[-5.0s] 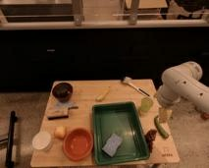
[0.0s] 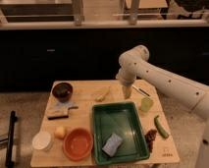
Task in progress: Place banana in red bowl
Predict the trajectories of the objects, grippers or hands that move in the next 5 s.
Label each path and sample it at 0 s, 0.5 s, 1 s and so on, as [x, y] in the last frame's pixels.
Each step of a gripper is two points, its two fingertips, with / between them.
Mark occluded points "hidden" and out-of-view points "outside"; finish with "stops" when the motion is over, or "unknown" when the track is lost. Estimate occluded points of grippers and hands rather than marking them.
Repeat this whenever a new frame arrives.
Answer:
robot's right gripper: [126, 97]/[117, 78] [123, 95]/[114, 77] [119, 94]/[111, 76] [117, 93]/[108, 76] [114, 92]/[105, 75] [111, 92]/[102, 76] [110, 93]/[100, 77] [109, 95]/[100, 80] [110, 98]/[101, 83] [111, 99]/[102, 85] [113, 100]/[104, 86]

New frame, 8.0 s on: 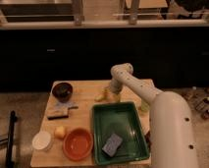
yellow banana: [103, 95] [103, 95] [103, 95] [103, 95] [103, 95] [103, 94] [103, 93] [101, 96] [98, 108] [94, 118] [89, 129]
robot's right gripper: [115, 103]/[105, 89] [113, 101]/[100, 89] [110, 100]/[98, 89] [106, 97]/[101, 93] [104, 95]/[104, 94] [104, 94]/[103, 93] [103, 93]/[102, 93] [101, 96]/[100, 95] [99, 105]/[98, 104] [95, 114]/[94, 114] [89, 124]/[87, 124]

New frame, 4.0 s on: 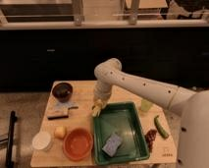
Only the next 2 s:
yellow banana: [98, 108] [94, 118] [89, 129] [84, 139] [80, 143]
robot's right gripper: [99, 105]/[98, 104] [95, 114]/[94, 114] [89, 124]/[87, 124] [84, 134]/[83, 134] [80, 138]/[78, 138]

